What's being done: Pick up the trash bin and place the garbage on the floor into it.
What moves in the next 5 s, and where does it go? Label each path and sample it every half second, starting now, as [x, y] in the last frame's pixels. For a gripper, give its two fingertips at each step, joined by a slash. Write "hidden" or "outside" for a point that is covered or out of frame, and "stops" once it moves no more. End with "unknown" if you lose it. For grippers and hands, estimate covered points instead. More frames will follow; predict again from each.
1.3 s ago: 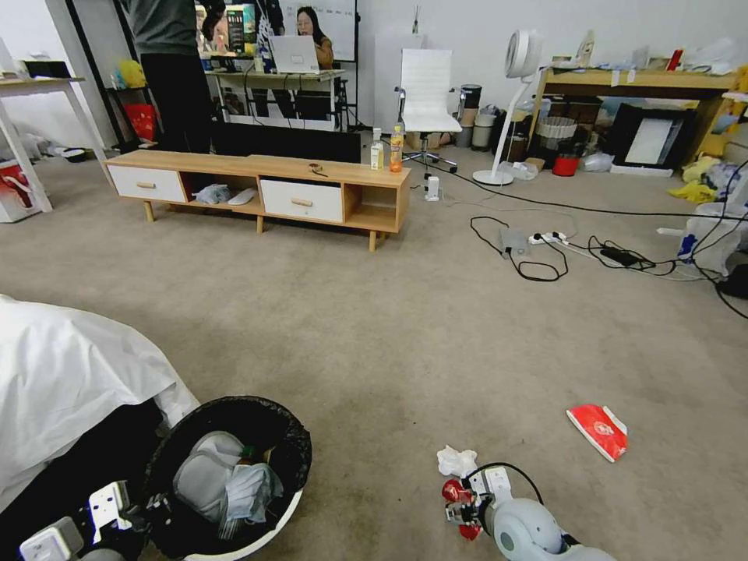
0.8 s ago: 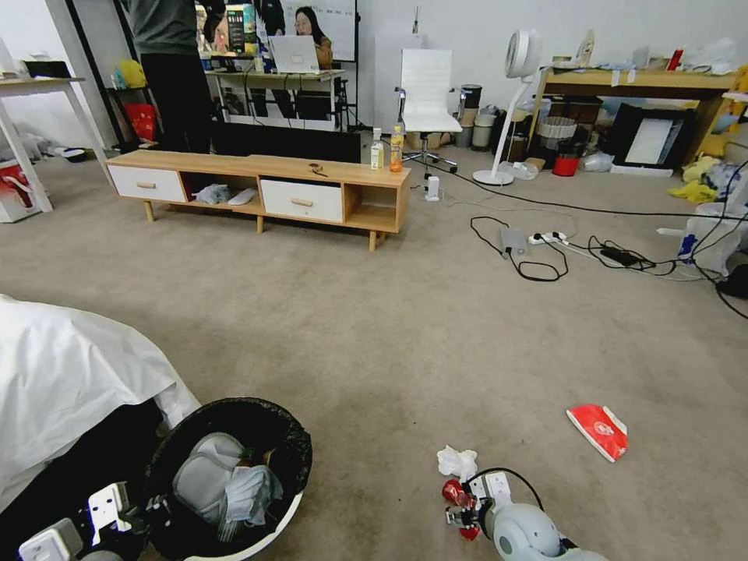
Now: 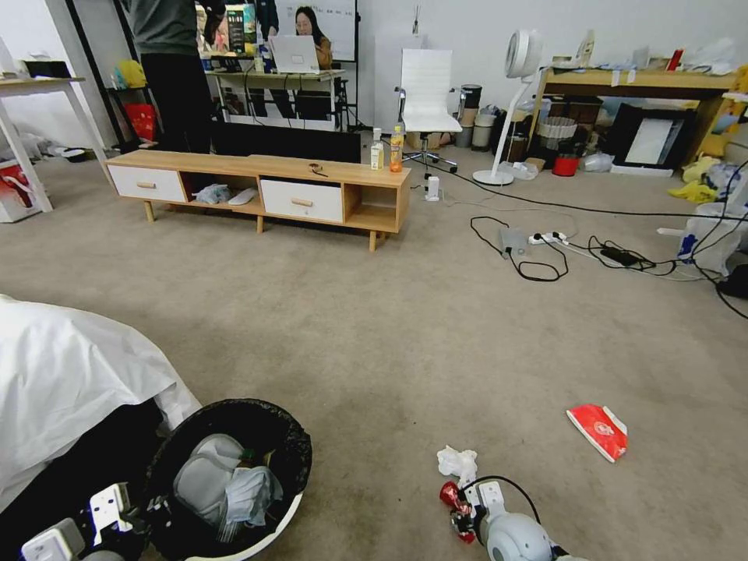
white trash bin with black liner: [229, 483] [229, 475] [230, 468] [230, 460] [236, 460] stops
crushed red can: [459, 511] [446, 462] [432, 413] [418, 363] [320, 338] [237, 404] [236, 438] [261, 444] [268, 456] [264, 470] [261, 483]
robot's left gripper: [167, 491]/[168, 490] [168, 491]/[169, 491] [168, 485]/[169, 485] [169, 470]/[170, 469] [174, 467]/[175, 466] [175, 464]/[176, 464] [177, 464]/[178, 463] [179, 465]/[179, 464] [181, 466]/[181, 465] [182, 465]/[183, 465] [175, 470]/[176, 470]
robot's right gripper: [473, 511]/[454, 516] [471, 512]/[460, 515] [470, 462]/[459, 464] [423, 359]/[410, 363] [306, 346]/[292, 351] [245, 405]/[229, 415] [245, 435]/[229, 445] [280, 448]/[266, 457] [294, 435]/[257, 457] [301, 422]/[249, 452] [299, 383]/[244, 409]

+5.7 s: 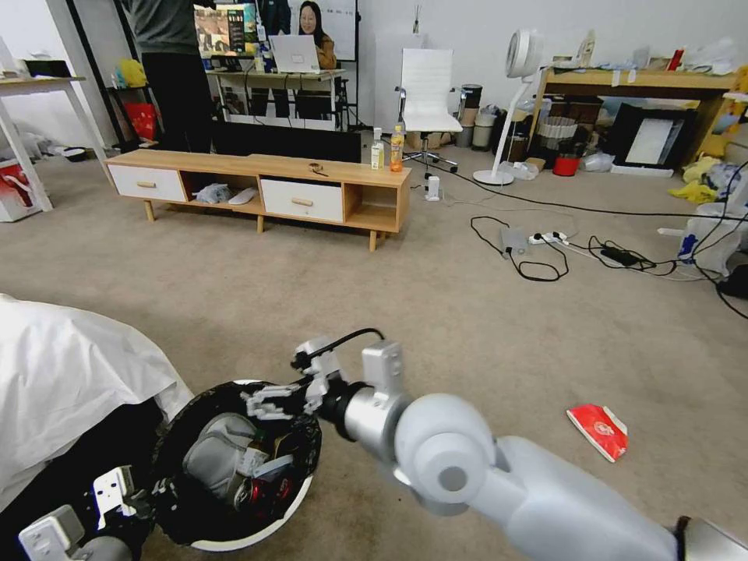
white trash bin with black liner: [236, 465] [233, 465] [229, 469] [225, 471] [226, 471] [230, 472] [231, 474] [231, 477] stops
crushed red can: [254, 493] [249, 493] [244, 497] [240, 499] [242, 499] [245, 500] [246, 503] [246, 506] [244, 509] stops
robot's left gripper: [174, 472]/[175, 471] [169, 472]/[170, 472] [165, 475]/[166, 475] [160, 477]/[161, 477] [163, 478]/[164, 477] [167, 479]/[168, 478] [169, 481]/[170, 481] [169, 484]/[169, 484] stops
robot's right gripper: [297, 365]/[240, 387] [380, 298]/[329, 306] [465, 284]/[413, 286] [509, 351]/[459, 357] [525, 418]/[476, 423] [513, 444]/[466, 448] [499, 457]/[455, 458] [498, 464]/[457, 464] [484, 463]/[444, 462] [477, 467]/[438, 465] [471, 464]/[434, 462]

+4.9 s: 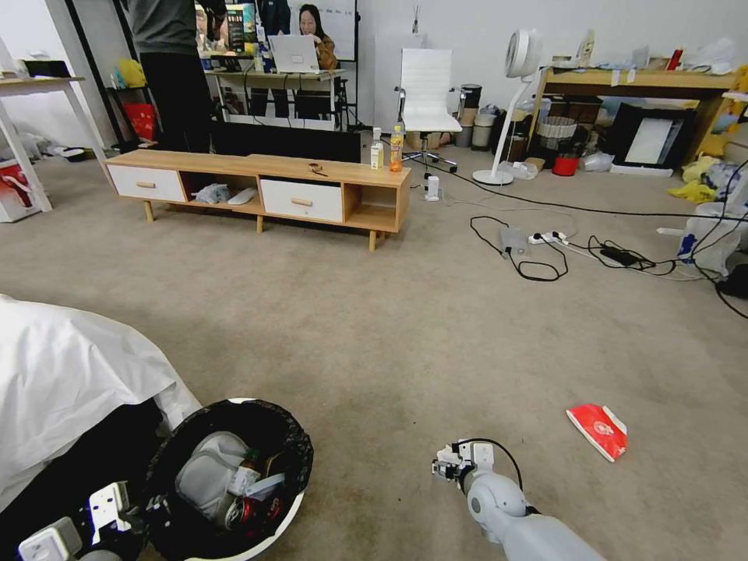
white trash bin with black liner: [229, 482] [229, 483] [229, 483] [230, 484] [230, 485] [232, 480] [235, 471] [239, 465] stops
crushed red can: [243, 512] [243, 513] [244, 513] [245, 514] [245, 514] [248, 509] [251, 499] [255, 493] stops
crumpled white tissue: [457, 464] [457, 464] [456, 460] [456, 455] [457, 449] [431, 402] [387, 328] [337, 297] [277, 330] [270, 365] [268, 398]
robot's left gripper: [167, 490]/[168, 489] [168, 491]/[168, 491] [168, 492]/[169, 491] [168, 493]/[169, 493] [168, 493]/[169, 493] [169, 486]/[170, 486] [171, 476]/[172, 476] [178, 470]/[179, 470] stops
robot's right gripper: [473, 465]/[435, 463] [469, 462]/[432, 461] [469, 465]/[436, 464] [462, 468]/[451, 468] [458, 461]/[457, 461] [461, 415]/[461, 415] [419, 317]/[418, 317] [339, 298]/[339, 298] [292, 333]/[292, 333] [278, 367]/[278, 368] [277, 402]/[277, 402]

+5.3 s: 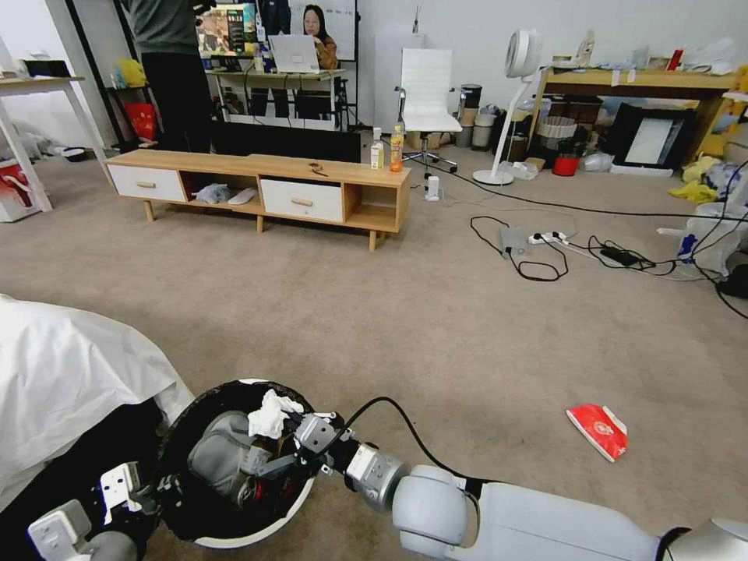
white trash bin with black liner: [241, 463] [242, 463] [242, 464] [241, 464] [241, 464] [241, 465] [236, 466] [223, 474] [226, 476] [235, 474] [242, 473]
crushed red can: [256, 491] [257, 491] [257, 491] [257, 491] [256, 492] [255, 493] [250, 496] [237, 503] [238, 505] [246, 504] [253, 503]
crumpled white tissue: [272, 415] [271, 424] [262, 421] [254, 444] [245, 466] [247, 466] [248, 464] [236, 470] [238, 471] [247, 470] [254, 469]
robot's left gripper: [179, 468]/[180, 468] [181, 469]/[182, 468] [181, 470]/[182, 469] [180, 469]/[180, 469] [180, 470]/[180, 470] [179, 471]/[180, 471] [175, 472]/[175, 472] [158, 480]/[158, 480] [160, 480]/[161, 480] [171, 477]/[172, 477] [176, 474]/[177, 474]
robot's right gripper: [283, 417]/[283, 417] [280, 426]/[280, 426] [273, 423]/[273, 423] [273, 415]/[262, 429] [277, 399]/[243, 443] [284, 380]/[241, 433] [345, 331]/[298, 367] [431, 260]/[376, 273] [599, 272]/[532, 270] [667, 328]/[582, 324] [677, 355]/[590, 345]

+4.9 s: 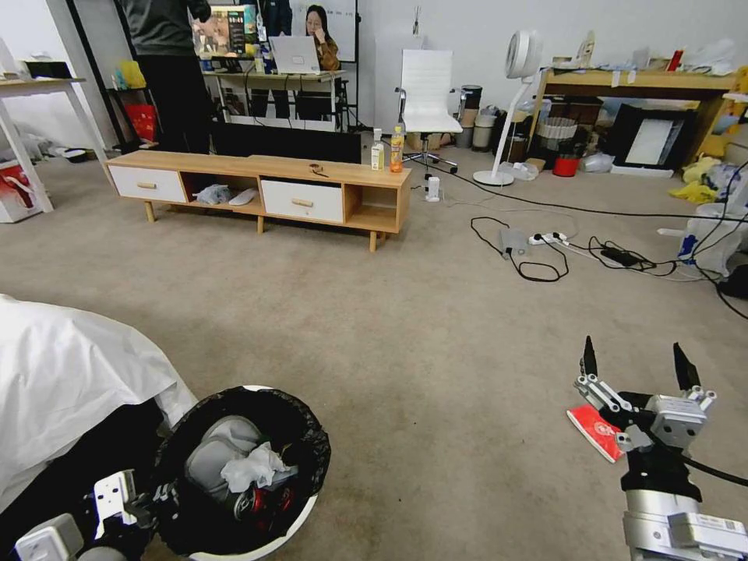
robot's right gripper: [676, 352]/[589, 343] [671, 363]/[586, 353] [667, 364]/[583, 355] [666, 365]/[583, 356] [659, 367]/[577, 358] [644, 369]/[565, 362] [639, 371]/[562, 363] [638, 370]/[561, 364] [631, 368]/[555, 362] [625, 367]/[551, 363] [622, 366]/[549, 362]

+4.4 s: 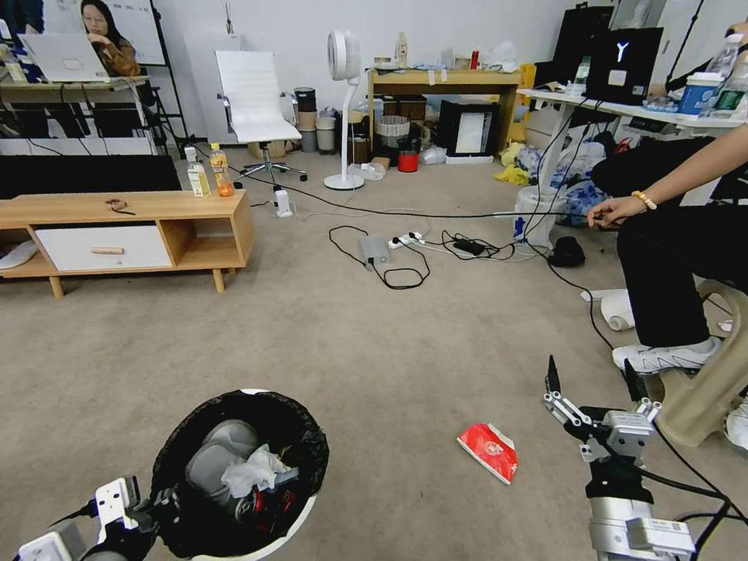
crumpled white tissue: [255, 472] [255, 472] [255, 472] [252, 472] [248, 474] [246, 477] [247, 480] [249, 483] stops
robot's left gripper: [177, 479]/[177, 479] [177, 480]/[177, 479] [177, 480]/[177, 479] [175, 480]/[176, 479] [171, 481]/[172, 481] [169, 486]/[170, 485] [171, 489]/[172, 488] [175, 491]/[176, 491] [177, 494]/[177, 494] stops
robot's right gripper: [627, 367]/[552, 362] [623, 366]/[549, 362] [620, 365]/[547, 363] [617, 370]/[548, 367] [569, 409]/[513, 413] [559, 448]/[513, 463] [530, 457]/[491, 477] [526, 463]/[489, 485] [530, 466]/[495, 488] stops

